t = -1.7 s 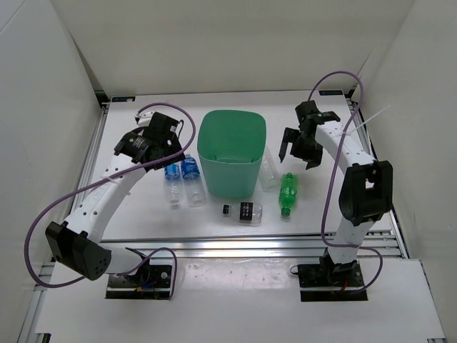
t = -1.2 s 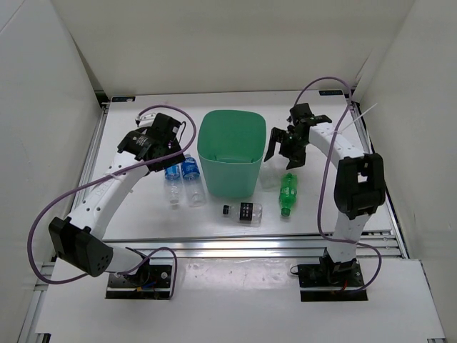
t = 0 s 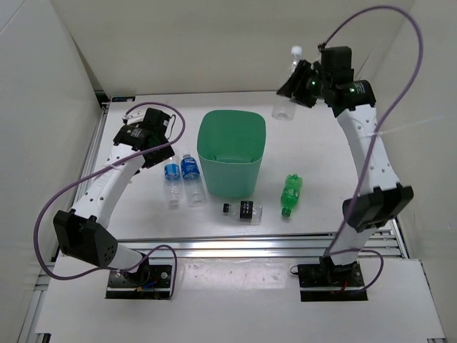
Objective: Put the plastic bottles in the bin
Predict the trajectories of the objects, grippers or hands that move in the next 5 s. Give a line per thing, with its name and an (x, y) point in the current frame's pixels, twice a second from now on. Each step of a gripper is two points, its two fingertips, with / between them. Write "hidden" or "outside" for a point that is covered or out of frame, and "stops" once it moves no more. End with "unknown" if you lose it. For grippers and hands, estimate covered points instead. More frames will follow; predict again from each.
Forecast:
clear unlabelled bottle: (288, 85) (232, 90) hidden hidden hidden hidden hidden hidden hidden hidden hidden
green bottle: (291, 194) (285, 193) (283, 192) (287, 190) (284, 165) (253, 96) (224, 151) (216, 156) stops
slim blue-label bottle: (173, 181) (173, 181) (173, 181) (173, 181) (173, 181) (173, 181) (173, 181) (167, 183) (177, 98) (231, 150) (243, 161)
left gripper: (172, 154)/(148, 167) (172, 156)/(145, 170) (172, 158)/(145, 172) (170, 159)/(143, 173) (167, 161)/(141, 175) (171, 164)/(147, 177) (180, 163)/(156, 178) (174, 172)/(156, 181) (188, 103)/(171, 117) (235, 117)/(217, 123) (193, 139)/(169, 152)
right gripper: (278, 92)/(299, 102) (240, 111)/(261, 119) (276, 143)/(297, 155) (286, 178)/(307, 195) (275, 159)/(294, 170) (242, 88)/(271, 99) (263, 105)/(292, 115) (260, 124)/(287, 127) (257, 131)/(283, 135) (262, 140)/(288, 146) (268, 141)/(293, 147)

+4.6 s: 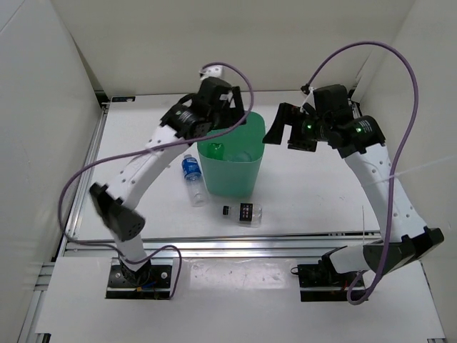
large blue-label bottle: (193, 179) (192, 179) (193, 179) (194, 169) (202, 93) (236, 135) (239, 139) stops
small black-label bottle: (243, 212) (243, 212) (243, 212) (243, 212) (243, 212) (243, 212) (243, 212) hidden hidden hidden (231, 127)
left gripper: (243, 121)/(225, 125) (184, 143)/(160, 157) (197, 156)/(177, 168) (197, 151)/(181, 161) (203, 78)/(187, 92) (214, 114)/(195, 125) (158, 124)/(139, 139) (160, 143)/(140, 158) (161, 148)/(141, 162) (159, 151)/(138, 166) (154, 154)/(133, 170)
right gripper: (264, 141)/(289, 147) (268, 141)/(293, 147) (268, 141)/(293, 147) (270, 142)/(294, 149) (268, 150)/(292, 158) (261, 161)/(282, 170) (238, 200)/(254, 211) (222, 228)/(248, 240) (221, 221)/(245, 235) (211, 187)/(234, 201) (239, 150)/(256, 145)

